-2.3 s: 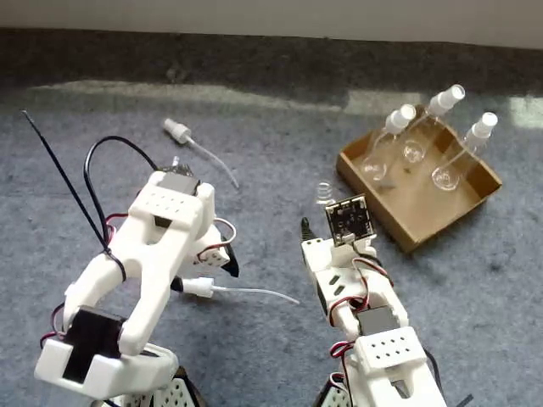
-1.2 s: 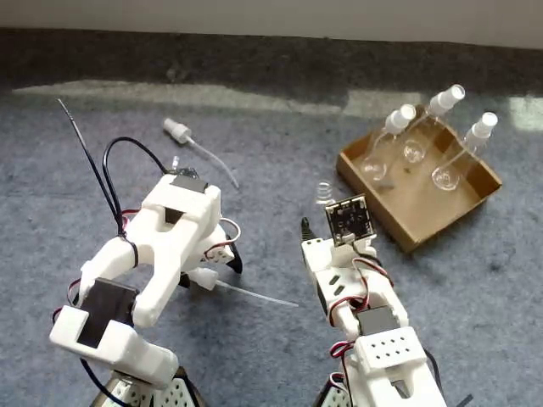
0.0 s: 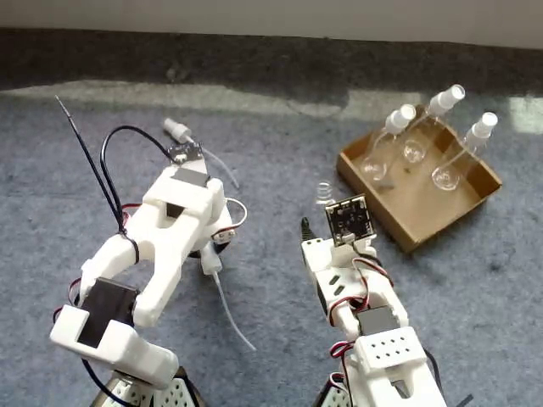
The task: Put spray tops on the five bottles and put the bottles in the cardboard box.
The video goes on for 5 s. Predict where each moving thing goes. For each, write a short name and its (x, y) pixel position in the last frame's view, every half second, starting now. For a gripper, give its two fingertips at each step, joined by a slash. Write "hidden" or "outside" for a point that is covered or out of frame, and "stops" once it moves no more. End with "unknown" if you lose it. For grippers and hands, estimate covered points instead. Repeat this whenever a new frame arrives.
white spray top with tube: (219, 286) (220, 252) (190, 235) (178, 238) (175, 237) (177, 200) (188, 151) (234, 119) (246, 123) (260, 114) (263, 117)
clear plastic bottle: (324, 221) (324, 221) (304, 227) (301, 213) (302, 203) (293, 207) (292, 215) (294, 228) stops
left gripper: (197, 257)/(217, 252) (195, 223)/(217, 216) (168, 195)/(190, 191) (157, 191)/(181, 187) (150, 186)/(176, 180) (151, 152)/(180, 148) (167, 111)/(202, 114) (211, 83)/(249, 89) (225, 89)/(260, 96) (235, 75)/(273, 81) (239, 78)/(276, 83)
right gripper: (305, 218)/(342, 207) (305, 218)/(342, 207) (283, 225)/(321, 211) (280, 207)/(320, 191) (279, 197)/(323, 181) (270, 203)/(312, 185) (269, 212)/(310, 193) (271, 226)/(310, 207) stops

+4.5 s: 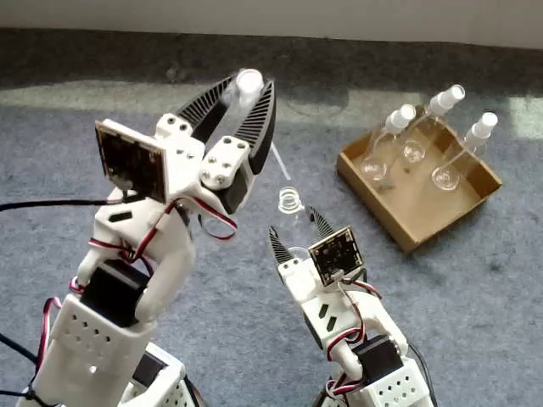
white spray top with tube: (260, 114) (263, 117) (265, 119) (266, 120) (260, 118) (269, 142) (288, 182) (291, 195) (292, 198) (290, 199) (287, 203)
left gripper: (235, 75)/(273, 81) (239, 78)/(276, 83) (243, 81)/(279, 85) (244, 80)/(279, 83) (237, 76)/(272, 79) (250, 103)/(279, 107) (275, 149)/(302, 156) (277, 163)/(305, 171) (279, 166)/(306, 173) (277, 168)/(304, 175) (273, 173)/(300, 181)

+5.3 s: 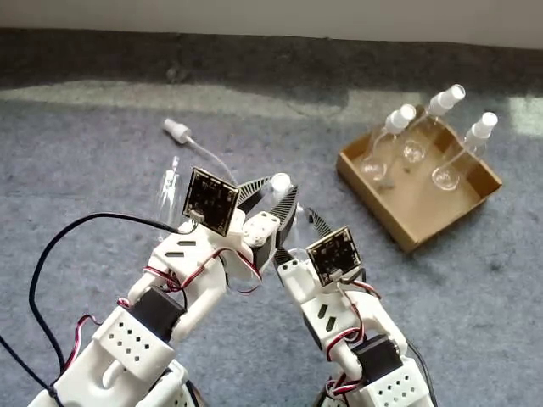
white spray top with tube: (286, 206) (288, 201) (289, 198) (289, 198) (290, 198) (298, 195) (298, 188) (281, 192) (281, 190) (280, 190) (279, 195)
clear plastic bottle: (292, 230) (293, 229) (294, 228) (294, 228) (294, 228) (300, 225) (298, 215) (282, 217) (282, 214) (281, 214) (276, 213)
left gripper: (271, 176)/(298, 185) (252, 177)/(285, 189) (231, 197)/(253, 206) (208, 219)/(220, 221) (224, 256)/(236, 259) (270, 272)/(280, 280) (288, 281)/(296, 290) (280, 269)/(290, 279) (263, 247)/(274, 255) (269, 255)/(280, 263) (268, 249)/(281, 256)
right gripper: (271, 226)/(308, 208) (271, 226)/(309, 207) (271, 226)/(309, 207) (271, 226)/(309, 207) (271, 226)/(309, 206) (279, 223)/(318, 205) (275, 211)/(316, 194) (259, 216)/(299, 195) (259, 214)/(299, 192) (258, 214)/(299, 192) (254, 213)/(296, 192)

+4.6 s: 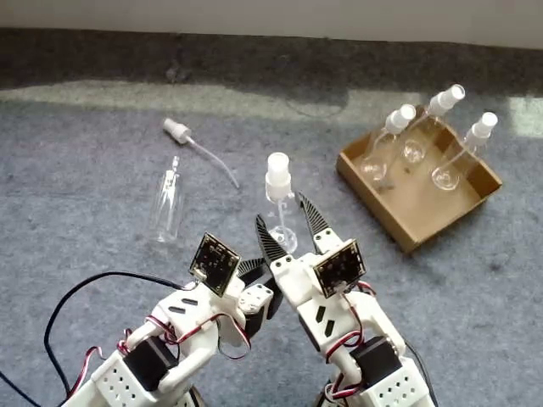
white spray top with tube: (280, 190) (279, 197) (277, 203) (291, 198) (344, 186) (382, 175) (409, 165) (436, 155) (445, 155) (445, 142) (446, 143)
clear plastic bottle: (281, 215) (275, 212) (270, 210) (283, 203) (337, 192) (376, 186) (404, 184) (433, 182) (435, 180) (434, 166) (434, 166)
left gripper: (271, 258)/(283, 266) (267, 247)/(281, 254) (262, 237)/(280, 241) (259, 235)/(271, 239) (224, 219)/(236, 222) (207, 212)/(219, 214) (204, 211)/(216, 213) stops
right gripper: (258, 215)/(299, 192) (253, 213)/(296, 191) (249, 212)/(293, 190) (263, 204)/(309, 186) (318, 187)/(366, 178) (356, 178)/(404, 174) (385, 173)/(429, 173) (413, 168)/(454, 171) (417, 165)/(456, 170) (417, 155)/(455, 161) (417, 154)/(454, 162)

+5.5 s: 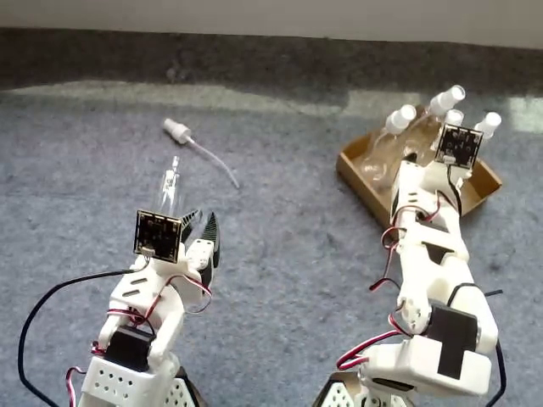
white spray top with tube: (443, 142) (443, 146) (439, 150) stops
clear plastic bottle: (431, 165) (430, 168) (427, 173) stops
left gripper: (200, 209)/(213, 212) (200, 209)/(213, 212) (200, 209)/(213, 212) (200, 209)/(213, 212) (193, 209)/(207, 209) (165, 203)/(177, 203) (150, 243)/(161, 243) (152, 279)/(164, 278) (154, 291)/(165, 289) stops
right gripper: (413, 153)/(451, 159) (418, 148)/(461, 157) (418, 148)/(467, 157) (425, 148)/(480, 159) (383, 165)/(438, 165) (349, 198)/(358, 197) (310, 217)/(317, 215) (303, 235)/(310, 233) (308, 249)/(316, 248) (316, 290)/(324, 288) (314, 292)/(322, 290)

